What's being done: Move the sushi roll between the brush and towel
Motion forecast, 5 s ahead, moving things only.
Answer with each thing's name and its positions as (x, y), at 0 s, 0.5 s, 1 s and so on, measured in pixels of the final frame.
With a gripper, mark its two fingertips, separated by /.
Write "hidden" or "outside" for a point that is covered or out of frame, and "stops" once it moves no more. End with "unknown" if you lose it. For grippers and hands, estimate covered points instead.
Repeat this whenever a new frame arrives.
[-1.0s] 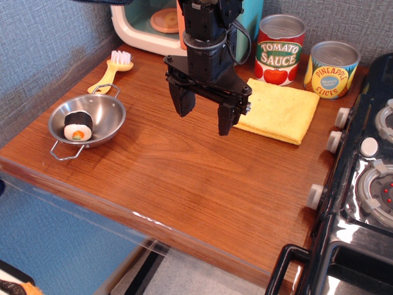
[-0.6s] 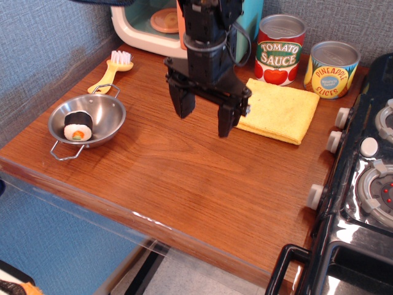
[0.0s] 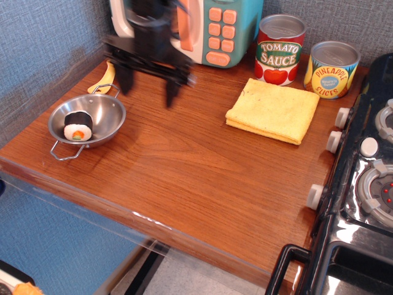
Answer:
sushi roll: (78, 126) (78, 126) (78, 126) (80, 127) (87, 127) (134, 88) (182, 48) (204, 54) (189, 69) (183, 87) (184, 90)
black robot gripper: (125, 93)/(169, 107) (74, 100)/(119, 107) (57, 119)/(102, 123) (61, 128)/(105, 132) (69, 134)/(105, 135) (119, 94)/(152, 96) (170, 54)/(198, 58) (190, 61)/(218, 66) (175, 74)/(201, 80) (166, 85)/(198, 92) (160, 63)/(201, 71)

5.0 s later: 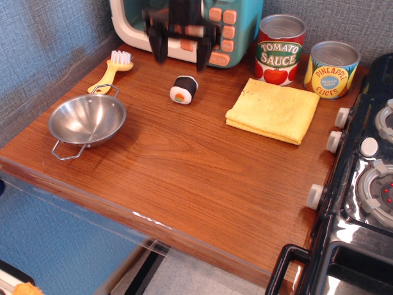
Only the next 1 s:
black robot gripper: (160, 63)/(201, 71) (145, 52)/(188, 61) (130, 69)/(172, 81)

